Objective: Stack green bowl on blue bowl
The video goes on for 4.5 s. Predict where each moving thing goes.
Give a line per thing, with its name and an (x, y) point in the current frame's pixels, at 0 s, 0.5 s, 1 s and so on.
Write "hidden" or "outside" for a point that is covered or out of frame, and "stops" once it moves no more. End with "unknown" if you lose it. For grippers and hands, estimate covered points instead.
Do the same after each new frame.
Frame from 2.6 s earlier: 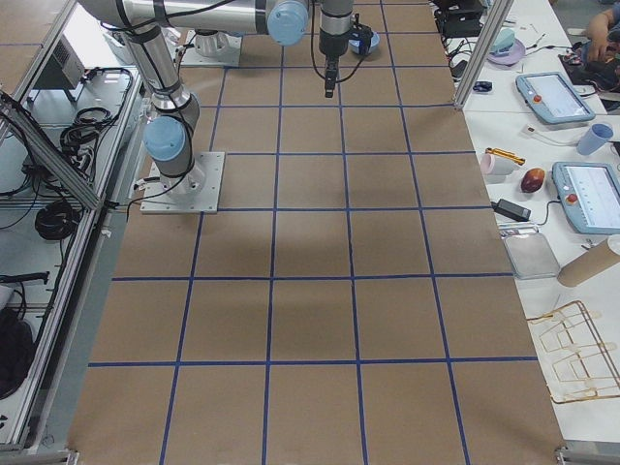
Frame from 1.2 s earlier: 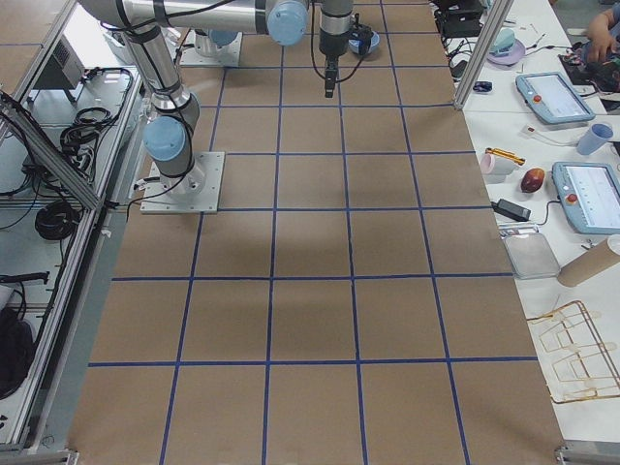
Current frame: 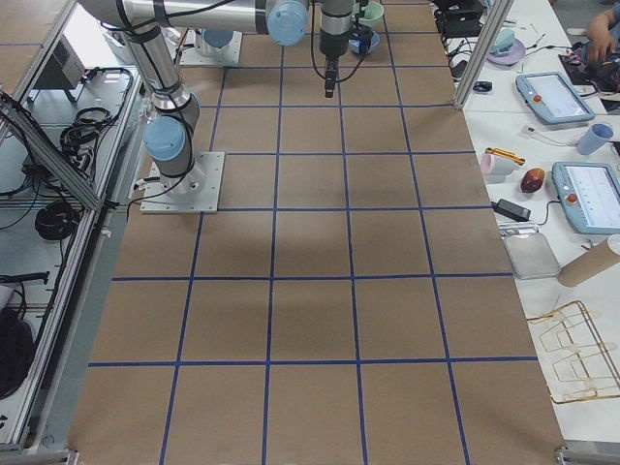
green bowl: (368, 14) (368, 17) (368, 21) (367, 27) (366, 34) stops

